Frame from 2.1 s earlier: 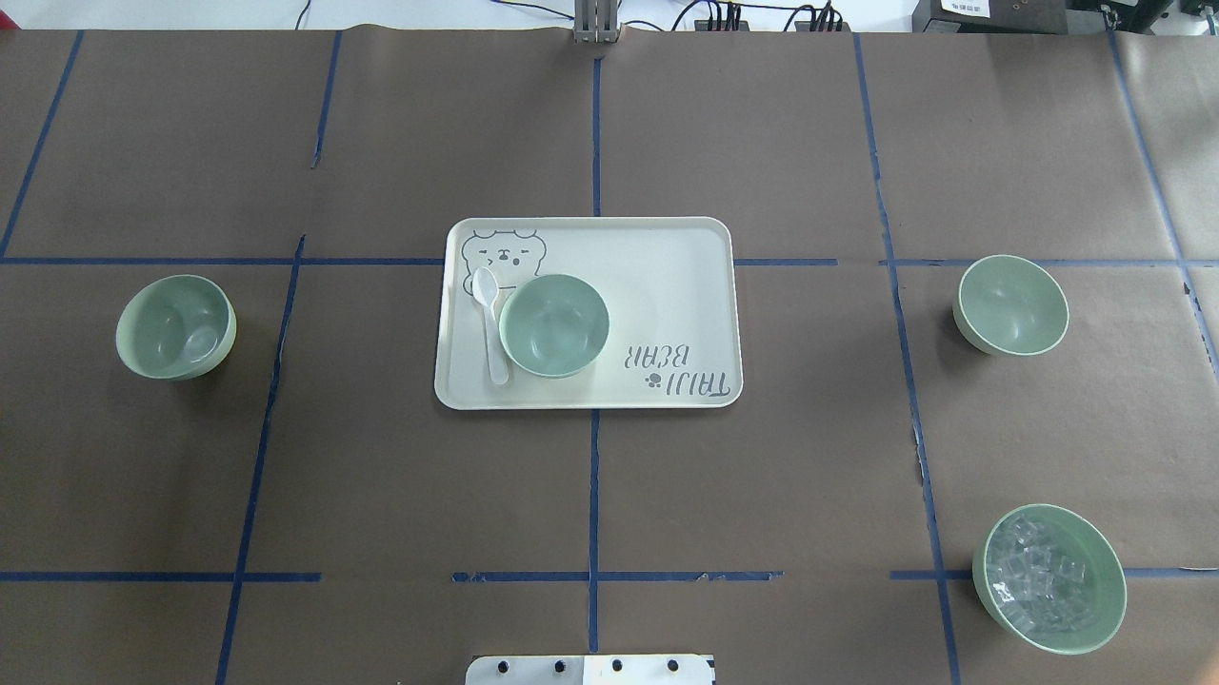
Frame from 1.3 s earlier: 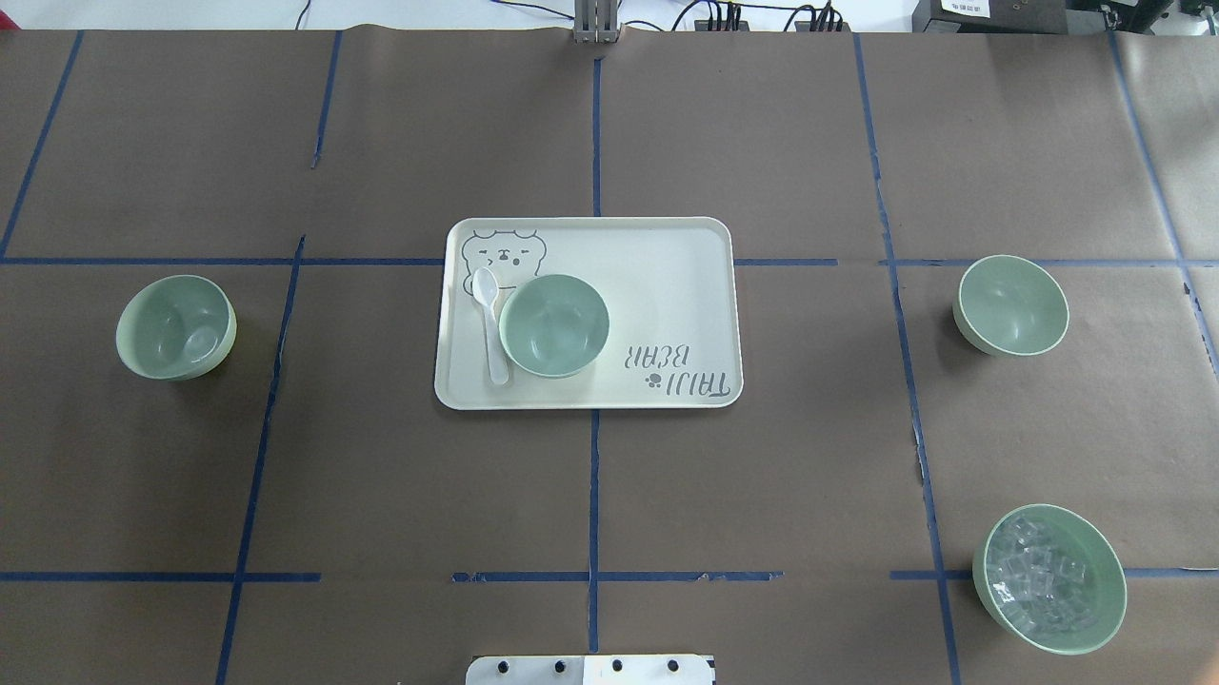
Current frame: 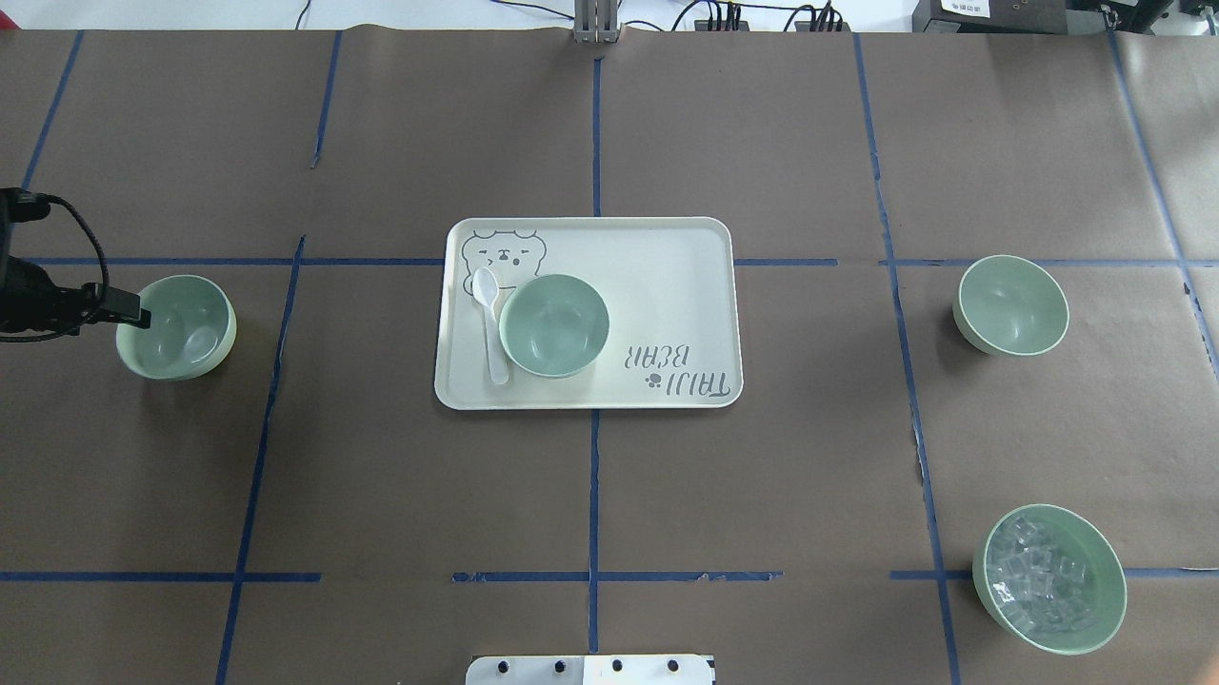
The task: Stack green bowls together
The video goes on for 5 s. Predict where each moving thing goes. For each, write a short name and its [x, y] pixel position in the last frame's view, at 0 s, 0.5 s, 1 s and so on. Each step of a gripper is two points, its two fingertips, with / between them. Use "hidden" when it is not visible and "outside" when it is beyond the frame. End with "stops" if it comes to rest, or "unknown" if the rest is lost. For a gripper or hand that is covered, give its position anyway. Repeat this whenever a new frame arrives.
pale green bowl: [175, 327] [175, 327] [179, 327] [182, 325] [182, 322] [197, 303] [229, 264] [306, 254] [402, 255] [489, 292] [524, 307]
pale green bowl: [1009, 306] [1009, 306] [1009, 306] [1009, 306] [1009, 306] [1009, 306] [1009, 306] [1008, 303] [1006, 299] [1006, 255] [1000, 242]
robot's left gripper: [75, 325]/[141, 320] [110, 334]/[165, 328] [122, 337]/[156, 333] [137, 337]/[141, 337] [141, 324]/[145, 324] [173, 291]/[177, 290] [187, 281]/[191, 280] [229, 252]/[233, 251] [348, 282]/[351, 280] [443, 320]/[447, 318] [491, 331]/[494, 329]
robot's right gripper: outside outside outside [1152, 220]/outside [1085, 256]/[1157, 265] [1047, 292]/[1113, 294] [1012, 316]/[1076, 315] [1013, 317]/[1049, 317] [1041, 304]/[1044, 305] [1043, 265]/[1046, 266] [1036, 252]/[1038, 253]

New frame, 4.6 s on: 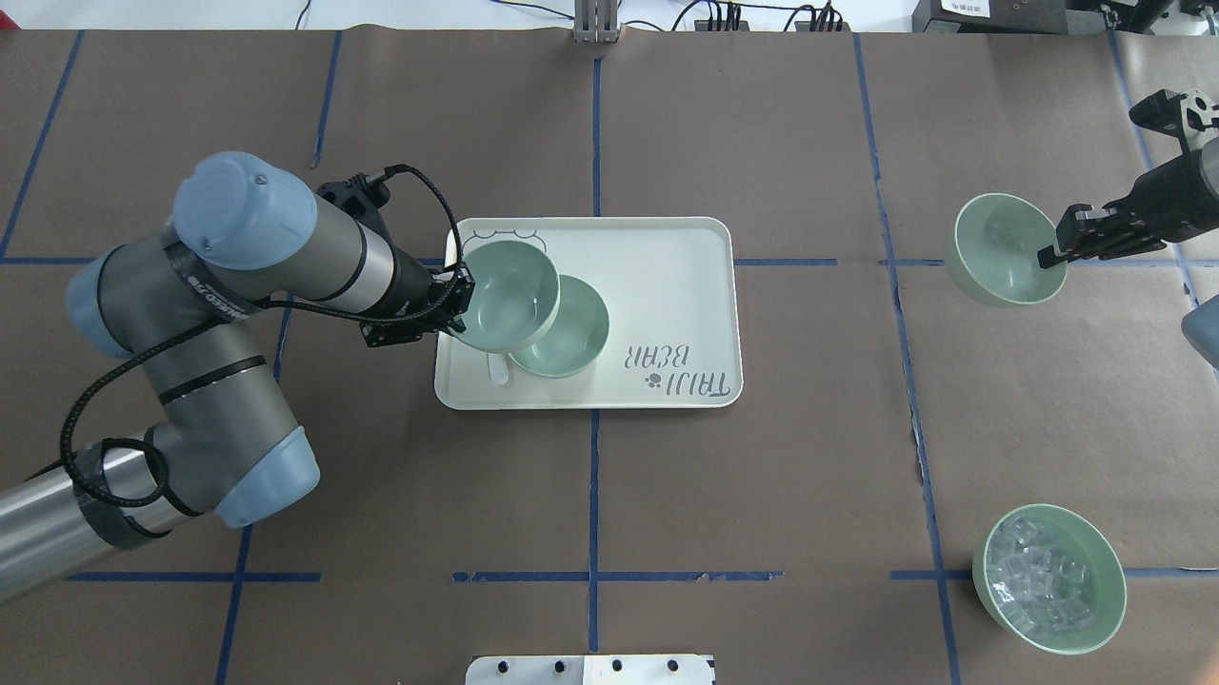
pale green bowl: [501, 297] [528, 309] [554, 322] stops
pale green bowl: [1006, 249] [999, 241] [992, 232] [881, 228] [729, 226] [632, 263] [560, 292] [555, 305] stops
robot's left gripper: [453, 324]/[456, 323] [494, 331]/[498, 329] [499, 337]/[513, 328] [450, 329]/[514, 297] [360, 272]/[433, 247] [256, 231]/[335, 218] [185, 213]/[266, 206] [178, 211]/[259, 204] [177, 212]/[258, 205] [129, 206]/[210, 204] outside/[50, 213]
robot's right gripper: [1042, 262]/[1044, 262] [1035, 252]/[1038, 252] [1026, 244]/[1028, 245] [951, 203]/[954, 204] [769, 245]/[772, 246] [652, 288]/[656, 288] [613, 304]/[616, 304] [607, 308]/[612, 308] [588, 286]/[649, 300] [706, 245]/[773, 256] [912, 235]/[974, 233]

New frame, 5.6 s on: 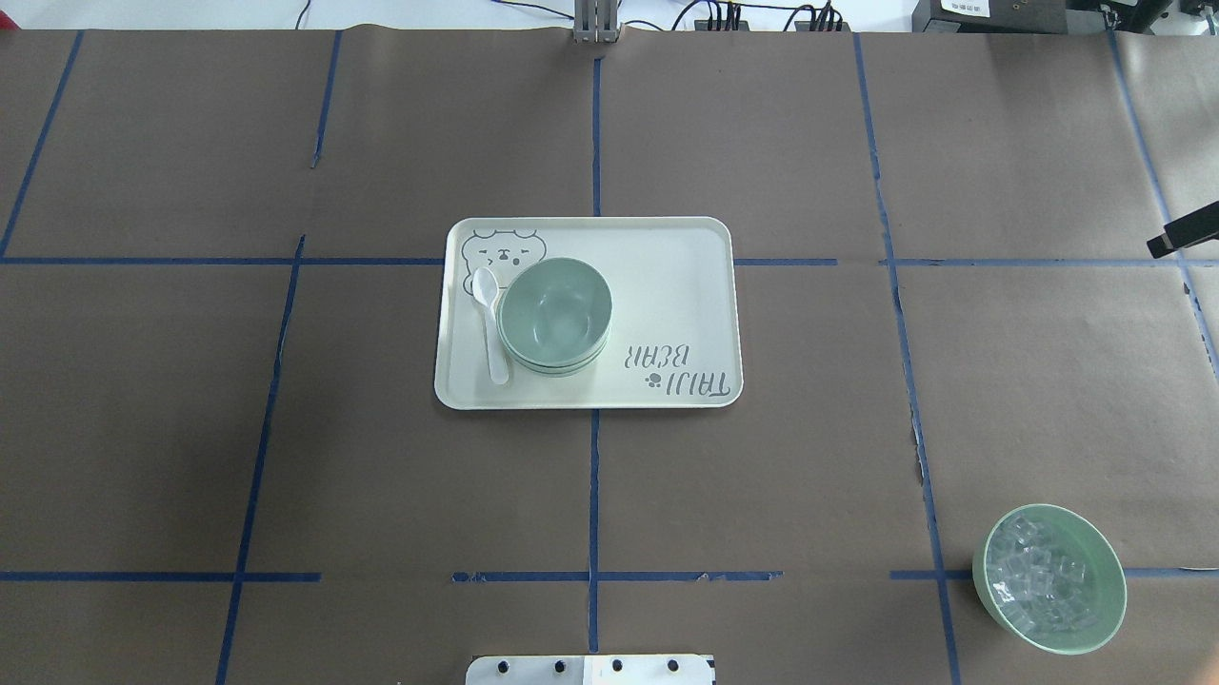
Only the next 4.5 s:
robot's right gripper: [1151, 250]/[1214, 236] outside outside outside outside outside stops

